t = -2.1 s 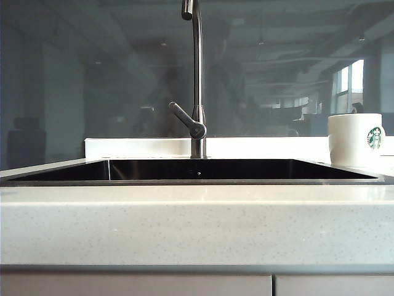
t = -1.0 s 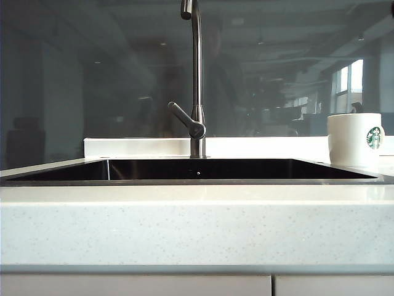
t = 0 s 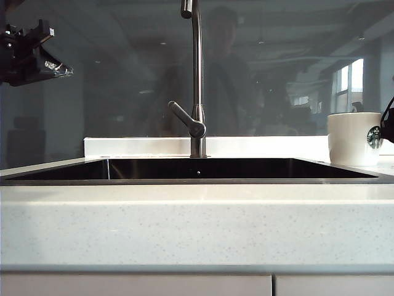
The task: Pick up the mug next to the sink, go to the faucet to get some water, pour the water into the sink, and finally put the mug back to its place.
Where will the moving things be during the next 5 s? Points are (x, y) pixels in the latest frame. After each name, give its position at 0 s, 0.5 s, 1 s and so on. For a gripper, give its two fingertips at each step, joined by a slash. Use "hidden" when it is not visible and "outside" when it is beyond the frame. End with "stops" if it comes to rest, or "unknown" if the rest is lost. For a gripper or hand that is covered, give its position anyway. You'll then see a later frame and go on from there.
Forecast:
white Starbucks mug: (356, 139) (348, 135) (311, 75) (237, 56) (205, 38) (191, 40) (190, 34) stops
robot's left gripper: (70, 70)/(72, 69) (69, 70)/(71, 70) (98, 96)/(99, 95) (144, 127)/(152, 123) (169, 106)/(180, 100) (174, 111)/(185, 105) (178, 104)/(186, 98) (182, 106)/(185, 96) (182, 104)/(185, 95) (177, 100)/(185, 93) (174, 109)/(182, 102)
robot's right gripper: (379, 133)/outside (378, 137)/(380, 137) (342, 85)/(343, 85) (236, 63)/(238, 63) (234, 50)/(236, 50) (221, 45)/(222, 45) (221, 39)/(222, 39) stops

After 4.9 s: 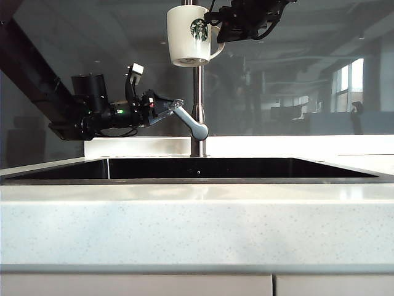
white Starbucks mug: (191, 36) (191, 38) (191, 38) (192, 39) (197, 42) (225, 54) (242, 70) (262, 58) (276, 45) (265, 32) (255, 10)
robot's left gripper: (175, 109)/(183, 102) (172, 110)/(181, 104) (167, 110)/(180, 106) (164, 108)/(177, 104) (158, 84)/(158, 83) (146, 66)/(145, 65) (141, 35)/(141, 33) (137, 17)/(137, 16) stops
robot's right gripper: (222, 39)/(224, 39) (222, 40)/(224, 40) (222, 41)/(224, 41) (222, 41)/(224, 41) (225, 44)/(226, 44) (253, 45)/(254, 44) (262, 54)/(263, 52) (271, 47)/(271, 45) (277, 18)/(277, 16) (248, 1)/outside outside

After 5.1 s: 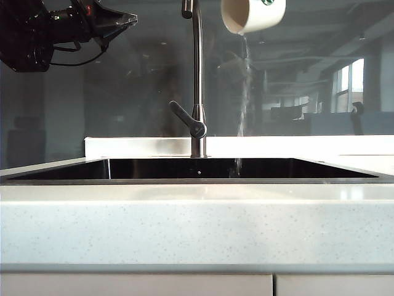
white Starbucks mug: (254, 7) (249, 3) (258, 22) (329, 68) (363, 120) (361, 134) (371, 134) (370, 135) (368, 136) stops
robot's left gripper: (137, 19)/(136, 17) (137, 19)/(136, 17) (137, 19)/(136, 17) (139, 18)/(139, 16) (140, 18)/(139, 16) (141, 18)/(141, 16) (141, 18)/(141, 17) (142, 18)/(142, 17) (147, 17)/(147, 15) stops
robot's right gripper: outside outside outside (369, 66)/(371, 66) outside outside outside outside outside stops

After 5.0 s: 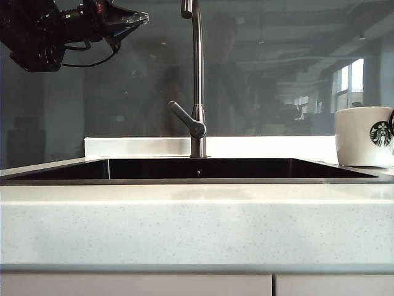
white Starbucks mug: (367, 136) (369, 137) (370, 138) (376, 138) stops
robot's left gripper: (148, 17)/(147, 15) (148, 17)/(147, 15) (148, 17)/(147, 15) (148, 17)/(147, 15) (148, 17)/(148, 15) (148, 17)/(148, 15) (148, 17)/(147, 15) outside outside outside outside

